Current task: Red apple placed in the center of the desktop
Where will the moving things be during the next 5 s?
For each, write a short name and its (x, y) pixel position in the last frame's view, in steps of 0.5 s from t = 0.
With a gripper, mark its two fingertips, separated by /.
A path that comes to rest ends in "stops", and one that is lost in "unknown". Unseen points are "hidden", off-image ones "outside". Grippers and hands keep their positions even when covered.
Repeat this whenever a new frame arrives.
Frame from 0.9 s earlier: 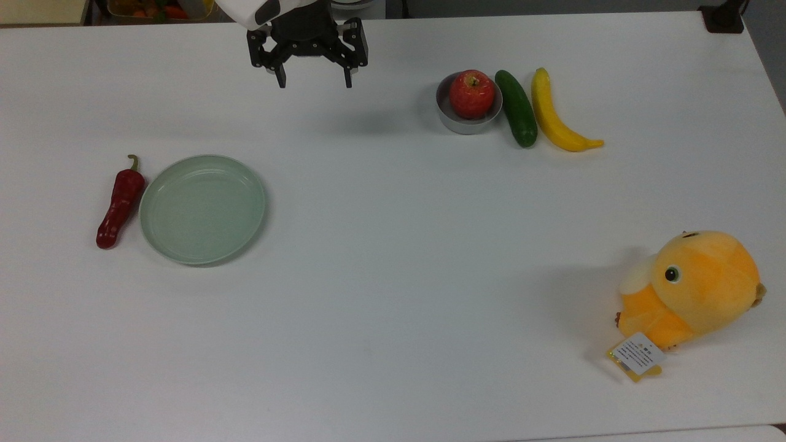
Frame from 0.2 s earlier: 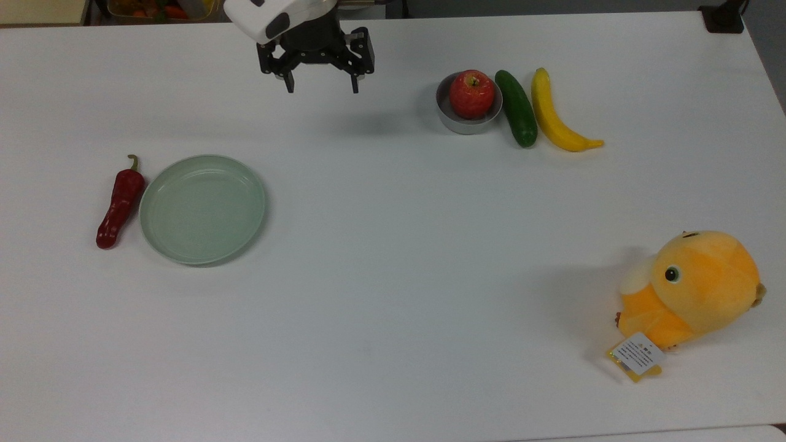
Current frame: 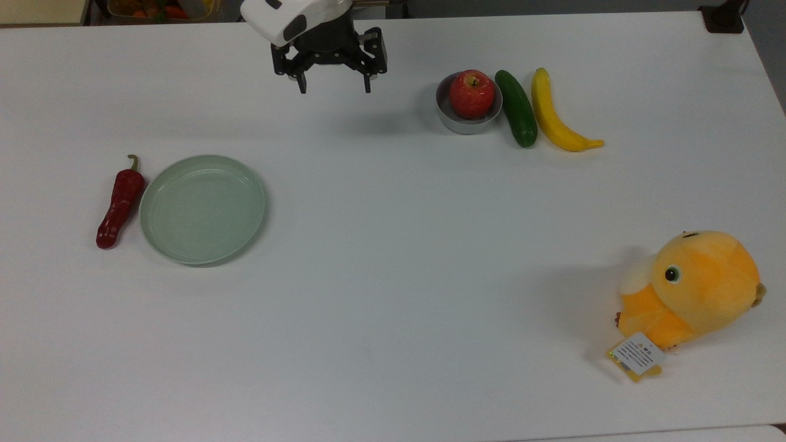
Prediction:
red apple: (473, 95) (473, 95) (473, 95) (473, 95) (473, 95) (477, 95) (477, 95) (476, 90) (460, 100) (411, 148) (372, 189)
gripper: (307, 89)/(366, 88) (357, 82)/(415, 79) (413, 77)/(467, 70) (444, 71)/(495, 60) (461, 87)/(508, 74) (464, 92)/(501, 81) (466, 92)/(498, 83) (466, 87)/(499, 78) (449, 86)/(486, 80) (386, 146)/(427, 145) (344, 191)/(384, 193)

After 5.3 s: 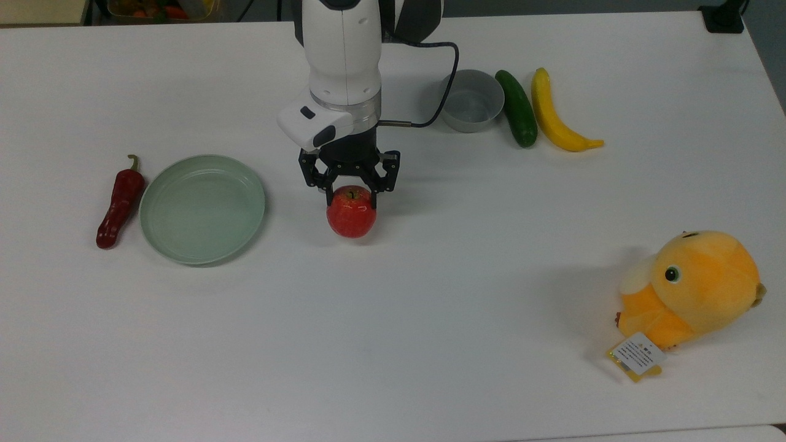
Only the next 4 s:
gripper: (334, 202)/(373, 205) (335, 195)/(373, 197) (333, 190)/(382, 193) (330, 189)/(385, 192) (327, 172)/(384, 185) (308, 107)/(368, 118) (303, 86)/(363, 94) stops

